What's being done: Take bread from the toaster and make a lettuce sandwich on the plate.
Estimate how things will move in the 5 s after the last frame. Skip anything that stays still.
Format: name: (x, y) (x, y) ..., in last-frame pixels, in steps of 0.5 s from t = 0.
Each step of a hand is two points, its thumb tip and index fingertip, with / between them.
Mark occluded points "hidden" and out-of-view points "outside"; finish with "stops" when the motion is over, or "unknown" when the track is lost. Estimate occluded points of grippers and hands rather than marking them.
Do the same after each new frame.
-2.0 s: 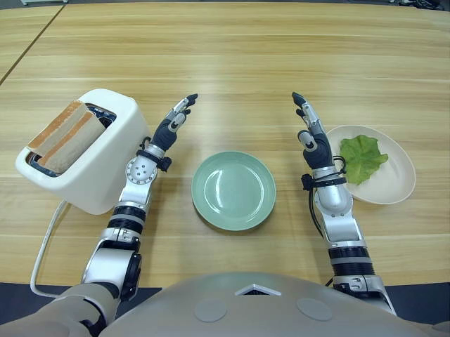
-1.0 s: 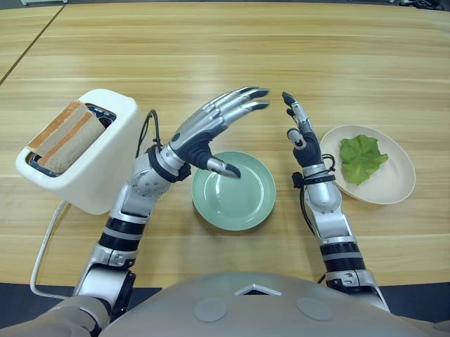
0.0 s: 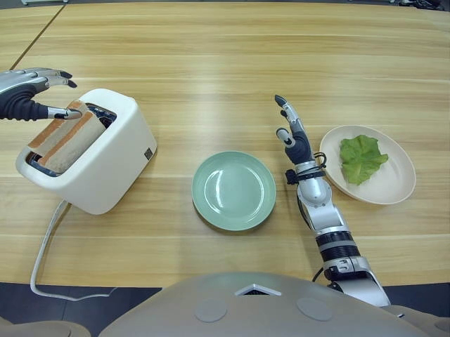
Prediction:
bread slice: (69, 139) (63, 138) (59, 124) (117, 135) (176, 146) (214, 160) (221, 179) (229, 192) (232, 196) stops
left robot hand: (82, 114)/(77, 86) (73, 116)/(71, 98) (83, 98)/(80, 85) (131, 109)/(133, 98) (179, 121)/(186, 111) (212, 136)/(222, 126) (223, 154)/(231, 145) (248, 156)/(247, 149) (254, 140)/(255, 135) (241, 119)/(255, 113) (228, 98)/(254, 92)
right robot hand: (279, 131)/(275, 95) (283, 133)/(279, 97) (281, 133)/(278, 97) (302, 117)/(306, 74) (322, 101)/(335, 52) (334, 91)/(352, 39) (334, 91)/(352, 41) (334, 98)/(356, 49) (341, 118)/(359, 76) (353, 145)/(362, 111) (364, 172)/(364, 147)

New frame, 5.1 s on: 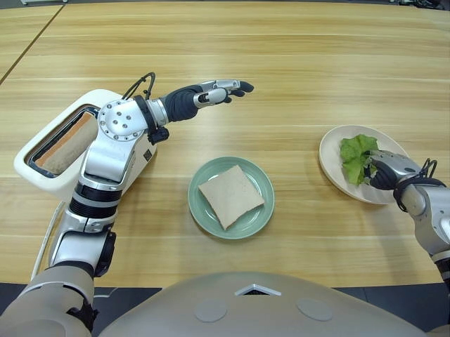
bread slice: (232, 196) (232, 196) (232, 196) (232, 196) (232, 196) (228, 201) (224, 206) stops
green lettuce leaf: (361, 159) (361, 159) (361, 159) (358, 152) (304, 150) (222, 178) (217, 196) (221, 202) stops
green plate: (231, 198) (231, 198) (231, 198) (231, 198) (231, 198) (228, 202) (225, 206) stops
cream plate: (366, 164) (366, 164) (367, 165) (367, 170) stops
left robot hand: (225, 94)/(254, 88) (221, 94)/(251, 88) (219, 95)/(249, 89) (219, 97)/(251, 91) (217, 95)/(250, 90) (214, 92)/(247, 87) (213, 90)/(246, 86) (207, 87)/(236, 77) (199, 84)/(221, 65) (131, 122)/(134, 70) (94, 134)/(87, 101)
right robot hand: (366, 177)/(364, 154) (353, 172)/(363, 150) (345, 171)/(363, 150) (360, 165)/(365, 150) (315, 154)/(314, 143) (232, 175)/(227, 167) (229, 191)/(222, 182) (242, 193)/(233, 165) (257, 192)/(246, 131) (271, 168)/(269, 113) (287, 166)/(288, 118)

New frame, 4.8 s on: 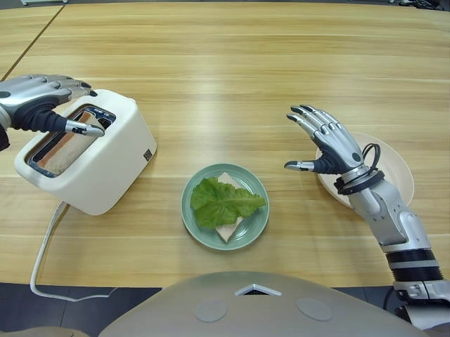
bread slice: (224, 206) (224, 206) (224, 206) (224, 206) (224, 206) (224, 206) (224, 206) (224, 206) (222, 206) (218, 206) (212, 205)
bread slice: (77, 150) (67, 140) (70, 117) (127, 130) (184, 142) (211, 153) (217, 166) (223, 179) (225, 190) (222, 196) (214, 194)
green lettuce leaf: (224, 203) (224, 203) (224, 203) (224, 203) (224, 203) (224, 203) (224, 203) (224, 203) (220, 202) (214, 201) (208, 200)
green plate: (225, 206) (225, 206) (225, 206) (225, 206) (225, 206) (225, 206) (225, 206) (225, 206) (222, 206) (217, 206) (212, 206)
left robot hand: (104, 133)/(97, 94) (79, 135)/(73, 111) (83, 102)/(76, 84) (136, 115)/(133, 97) (189, 129)/(191, 111) (212, 139)/(214, 123) (216, 151)/(216, 136) (221, 164)/(217, 150) (223, 174)/(220, 161) (224, 180)/(222, 167) (219, 178)/(217, 166)
right robot hand: (285, 166)/(286, 116) (290, 167)/(292, 121) (290, 168)/(292, 124) (283, 165)/(285, 120) (277, 162)/(278, 116) (273, 169)/(268, 121) (272, 185)/(254, 132) (270, 201)/(241, 144) (266, 225)/(228, 171) (262, 246)/(219, 198) (259, 254)/(217, 207)

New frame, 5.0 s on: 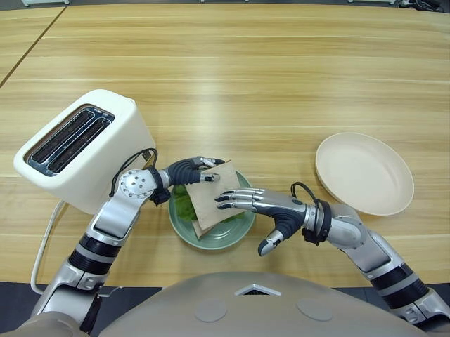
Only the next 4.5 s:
bread slice: (212, 205) (208, 200) (207, 199) (208, 193) (209, 191) (215, 177) (224, 152) (226, 141) (228, 132) (228, 132)
bread slice: (214, 194) (210, 190) (208, 190) (212, 182) (212, 180) (218, 167) (228, 143) (230, 132) (231, 124) (231, 124)
green lettuce leaf: (208, 200) (205, 195) (204, 194) (204, 189) (205, 187) (211, 174) (221, 150) (223, 139) (225, 131) (225, 131)
green plate: (212, 206) (208, 202) (207, 201) (208, 195) (208, 194) (214, 180) (224, 154) (226, 143) (228, 135) (228, 135)
left robot hand: (219, 178)/(217, 166) (212, 154)/(218, 155) (188, 107)/(207, 81) (181, 150)/(191, 141) (169, 208)/(176, 207) (175, 222)/(181, 222) (185, 179)/(196, 170) (160, 143)/(186, 117) (143, 117)/(174, 75) (151, 122)/(162, 76)
right robot hand: (259, 254)/(217, 207) (241, 256)/(210, 209) (231, 251)/(210, 211) (243, 206)/(236, 195) (246, 230)/(243, 228) (244, 234)/(242, 234) (258, 190)/(251, 172) (298, 162)/(280, 105) (326, 139)/(303, 56) (310, 137)/(301, 79)

